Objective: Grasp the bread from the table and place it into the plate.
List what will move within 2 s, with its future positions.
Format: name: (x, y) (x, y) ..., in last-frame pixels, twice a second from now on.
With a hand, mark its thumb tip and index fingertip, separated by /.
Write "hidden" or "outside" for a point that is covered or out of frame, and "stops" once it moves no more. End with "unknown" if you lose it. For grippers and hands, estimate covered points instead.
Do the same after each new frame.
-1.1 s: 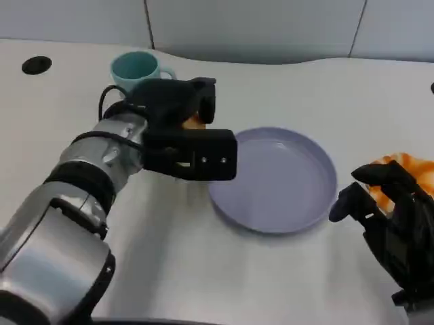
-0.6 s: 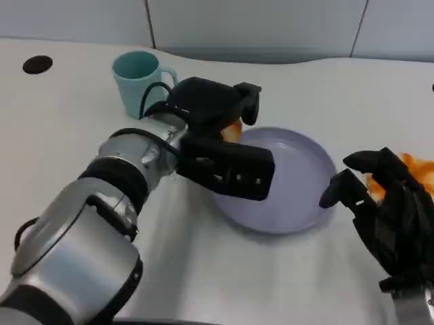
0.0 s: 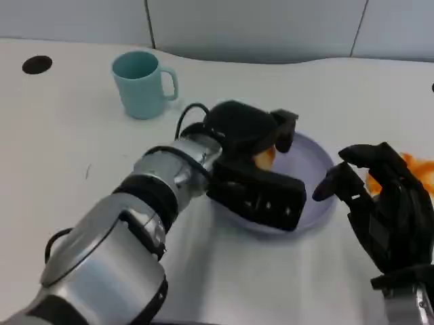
orange striped bread roll: (247, 152) (239, 167) (238, 167) (237, 170) (235, 171)
left robot hand: (249, 179)/(283, 150) (249, 197)/(288, 148) (254, 194)/(287, 139) (236, 126)/(248, 60) (210, 96)/(195, 44)

